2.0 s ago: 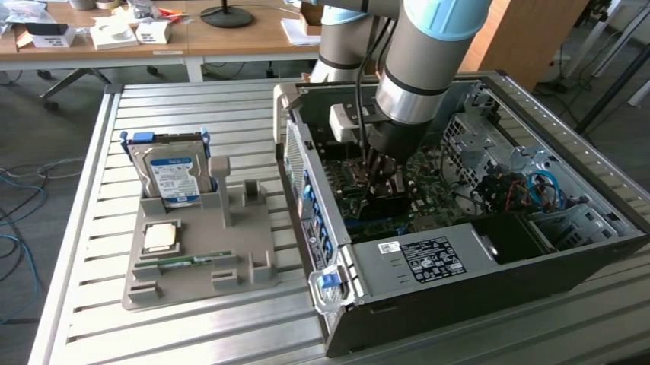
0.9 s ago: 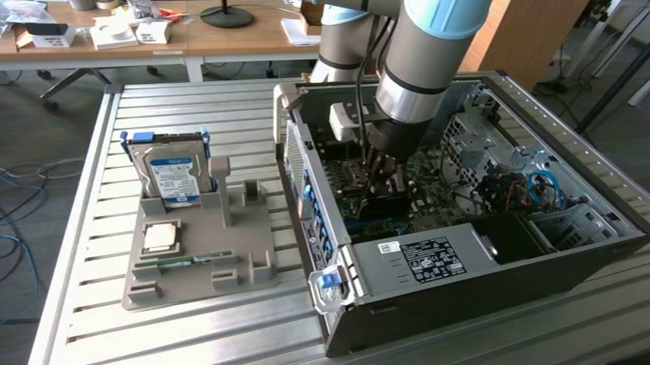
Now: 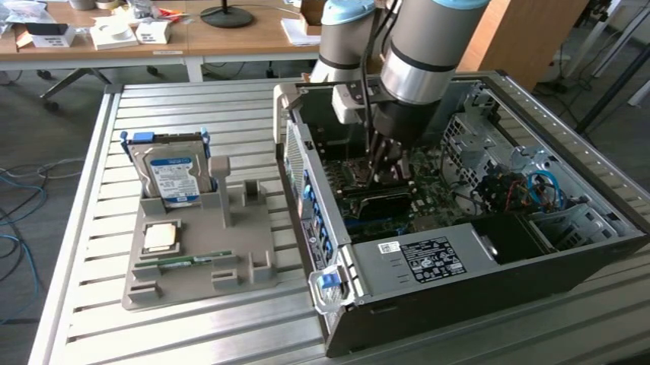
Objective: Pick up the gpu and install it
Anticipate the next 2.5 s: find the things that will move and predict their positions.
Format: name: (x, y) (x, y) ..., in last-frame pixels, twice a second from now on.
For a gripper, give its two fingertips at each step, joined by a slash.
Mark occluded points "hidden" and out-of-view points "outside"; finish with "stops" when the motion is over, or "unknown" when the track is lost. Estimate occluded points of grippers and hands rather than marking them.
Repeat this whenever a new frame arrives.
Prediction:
gripper: (374, 183)/(374, 183) (376, 175)/(376, 176) (378, 168)/(378, 168) (380, 162)/(380, 163) (382, 162)/(382, 162) (389, 161)/(390, 161)

